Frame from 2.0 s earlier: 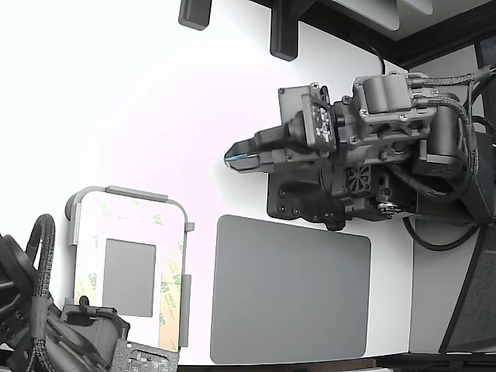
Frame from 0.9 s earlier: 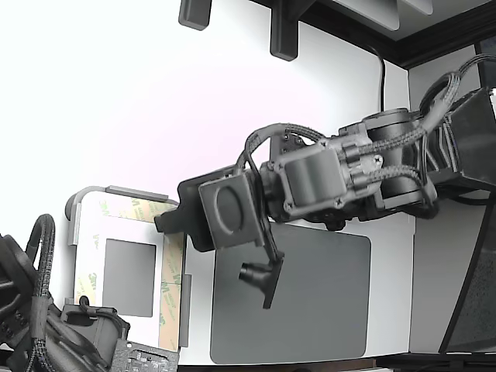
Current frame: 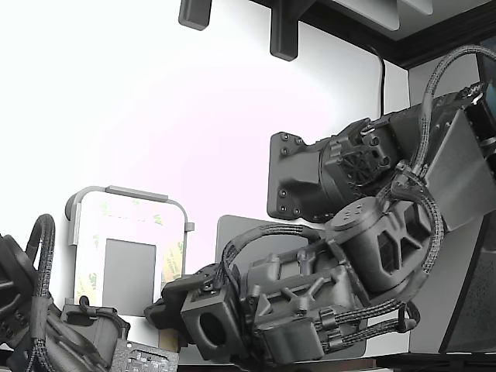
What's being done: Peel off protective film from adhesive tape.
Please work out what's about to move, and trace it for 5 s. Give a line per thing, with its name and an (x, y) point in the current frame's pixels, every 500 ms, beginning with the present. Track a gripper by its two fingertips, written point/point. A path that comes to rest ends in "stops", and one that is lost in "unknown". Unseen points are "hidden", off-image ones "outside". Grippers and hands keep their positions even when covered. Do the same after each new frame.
right gripper: (146, 312)/(148, 317) (142, 320)/(145, 327) (140, 327)/(143, 334) (140, 327)/(143, 334) (141, 328)/(144, 334) (142, 329)/(145, 336) stops

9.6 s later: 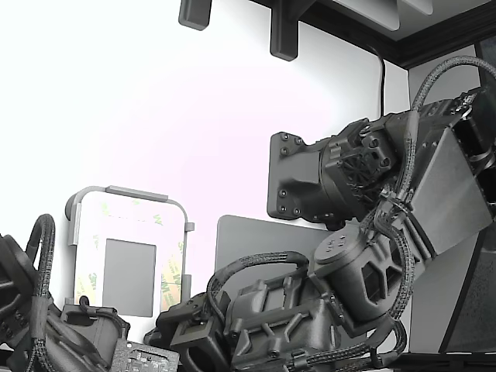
right gripper: (145, 338)/(148, 344) (147, 338)/(150, 344) (149, 337)/(152, 344) (152, 335)/(155, 342) (152, 332)/(155, 339) (149, 329)/(152, 336) (147, 326)/(150, 333) (149, 320)/(152, 327) (183, 287)/(180, 301) (210, 232)/(204, 253) (221, 171)/(215, 198)

